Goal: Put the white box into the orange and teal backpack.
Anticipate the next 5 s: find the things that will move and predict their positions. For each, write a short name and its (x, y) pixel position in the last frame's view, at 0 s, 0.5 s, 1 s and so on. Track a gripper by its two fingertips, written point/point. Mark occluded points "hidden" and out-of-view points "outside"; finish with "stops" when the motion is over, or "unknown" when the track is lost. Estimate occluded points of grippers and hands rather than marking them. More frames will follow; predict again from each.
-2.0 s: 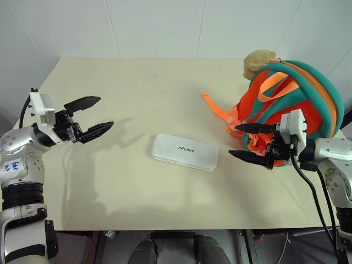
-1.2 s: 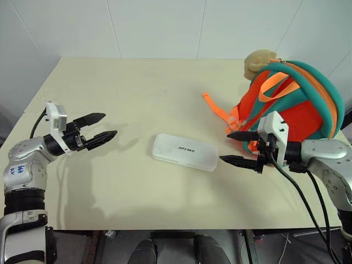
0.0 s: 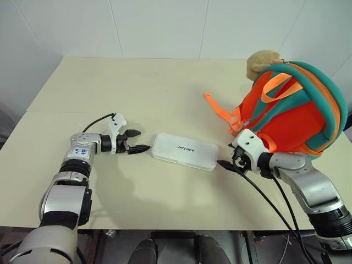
white box: (185, 152) (184, 148) (180, 151) (177, 156) (173, 158) (170, 161) (168, 162) (170, 162) stops
left gripper: (141, 133)/(150, 147) (145, 130)/(152, 137) (142, 138)/(147, 147) (138, 148)/(143, 157) (132, 149)/(138, 160) (123, 152)/(130, 166) (117, 152)/(124, 162) (128, 134)/(130, 133) (134, 135)/(136, 132) (134, 137)/(136, 134) (134, 141)/(137, 139)
right gripper: (228, 145)/(217, 161) (226, 145)/(216, 162) (223, 144)/(213, 160) (221, 141)/(211, 158) (217, 141)/(208, 158) (213, 141)/(204, 159) (210, 141)/(202, 159) (209, 141)/(200, 159) (213, 145)/(210, 151) (216, 147)/(214, 148) (215, 153)/(214, 154)

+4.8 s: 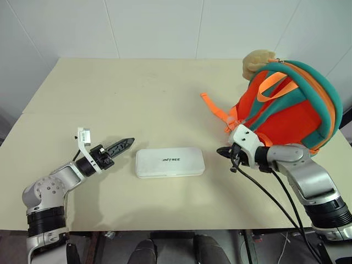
white box: (171, 162) (171, 162) (170, 167) (169, 172) (169, 172) (173, 167) (175, 161) (175, 156) stops
left gripper: (133, 141)/(135, 139) (137, 142)/(139, 140) (145, 148)/(147, 142) (148, 155)/(152, 146) (133, 175)/(137, 167) (137, 168)/(142, 160) (142, 157)/(147, 148) (144, 151)/(149, 142) (145, 149)/(150, 142) (146, 149)/(150, 143) (147, 152)/(151, 146)
right gripper: (217, 150)/(216, 151) (213, 157)/(212, 159) (207, 157)/(206, 158) (202, 157)/(201, 158) (202, 157)/(201, 158) (205, 156)/(204, 157) (208, 154)/(207, 156) (209, 154)/(208, 156) stops

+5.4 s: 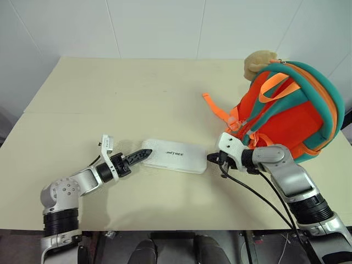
white box: (174, 156) (166, 158) (166, 157) (165, 153) (160, 143) (155, 133) (149, 122) (152, 114) (156, 113) (155, 114) (153, 114)
beige plush keychain: (260, 64) (260, 64) (260, 64) (260, 64) (260, 64) (260, 64) (260, 64) (264, 65) (265, 65) (268, 63) (271, 61)
left gripper: (148, 157)/(152, 150) (140, 157)/(144, 148) (138, 150)/(143, 139) (144, 147)/(149, 137) (138, 138)/(142, 130) (132, 129)/(135, 122) (124, 118)/(127, 111) (126, 110)/(130, 103) (130, 109)/(133, 101) (129, 110)/(132, 102) (127, 111)/(130, 103)
right gripper: (207, 156)/(206, 158) (200, 155)/(199, 157) (199, 155)/(198, 157) (199, 155)/(198, 157) (199, 156)/(198, 157) (201, 149)/(198, 156) (208, 130)/(198, 152) (241, 133)/(227, 149) (266, 129)/(248, 140) (259, 116)/(240, 123) (252, 103)/(232, 107)

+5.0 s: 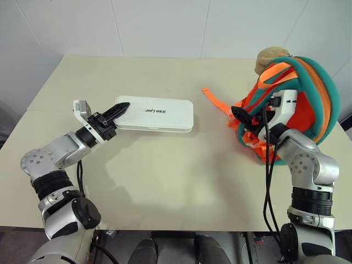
white box: (153, 114) (150, 112) (146, 109) (135, 110) (124, 115) (132, 117) (146, 113) (160, 104) (168, 95) (165, 89) (167, 87)
orange and teal backpack: (288, 108) (273, 105) (255, 103) (246, 106) (244, 112) (245, 118) (245, 120) (247, 119) stops
beige plush keychain: (271, 61) (246, 62) (216, 65) (196, 76) (191, 90) (189, 98) (187, 100) (191, 98) (197, 100) (202, 106) (215, 115)
left gripper: (127, 111)/(130, 103) (123, 109)/(126, 102) (118, 107)/(121, 100) (107, 108)/(110, 101) (96, 112)/(99, 105) (106, 113)/(108, 106) (120, 108)/(124, 101) (135, 96)/(139, 89) (143, 83)/(148, 77) (139, 74)/(145, 68) (142, 71)/(148, 65)
right gripper: (252, 103)/(232, 107) (235, 110)/(219, 114) (214, 120)/(203, 124) (220, 133)/(213, 139) (238, 146)/(235, 152) (243, 155)/(241, 161) (239, 158)/(237, 164) (236, 154)/(234, 160) (233, 151)/(231, 157) (230, 150)/(228, 156) (228, 148)/(225, 154)

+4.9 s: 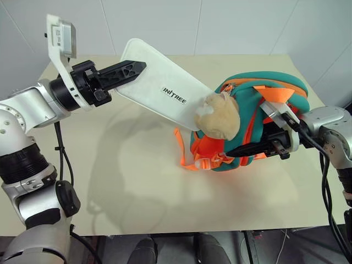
white box: (167, 86) (166, 79) (167, 74) (172, 76) (164, 89) (163, 85) (180, 74) (191, 83) (201, 93) hidden hidden
beige plush keychain: (218, 116) (205, 107) (201, 105) (207, 114) (207, 118) (202, 110) (204, 101) (202, 99) (201, 97) (198, 99) (195, 102)
left gripper: (141, 70)/(146, 64) (139, 61)/(149, 65) (138, 54)/(151, 64) (140, 56)/(153, 63) (134, 67)/(147, 81) (133, 63)/(146, 76) (149, 53)/(162, 63) (164, 64)/(174, 73) (179, 74)/(187, 82) (197, 88)/(204, 96) (208, 101)/(214, 111)
right gripper: (228, 148)/(225, 154) (226, 148)/(224, 154) (225, 148)/(223, 154) (224, 149)/(222, 155) (223, 150)/(221, 155) (224, 149)/(221, 155) (223, 150)/(221, 155) (223, 152)/(221, 157) (223, 154)/(221, 160) (223, 157)/(221, 163) (224, 160)/(222, 166)

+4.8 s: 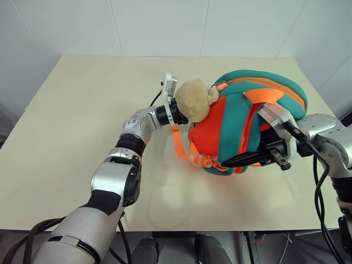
orange and teal backpack: (246, 120) (246, 123) (245, 125) (244, 127) (241, 124) stops
beige plush keychain: (195, 100) (194, 104) (193, 109) (190, 111) (196, 115) (196, 116) (199, 118) (196, 114) (197, 114) (200, 116) (201, 123)
left gripper: (207, 99)/(213, 108) (209, 103)/(215, 115) (212, 108)/(216, 122) (210, 109)/(214, 127) (211, 99)/(217, 120) (196, 98)/(201, 120) (177, 87)/(183, 109) (161, 60)/(175, 77) (186, 84)/(201, 99) (196, 101)/(210, 116) (199, 111)/(208, 124)
right gripper: (223, 159)/(221, 164) (225, 162)/(223, 167) (228, 164)/(226, 170) (230, 166)/(228, 172) (227, 163)/(225, 169) (227, 163)/(225, 169) (226, 162)/(224, 168) (225, 160)/(223, 166) (223, 159)/(221, 164) stops

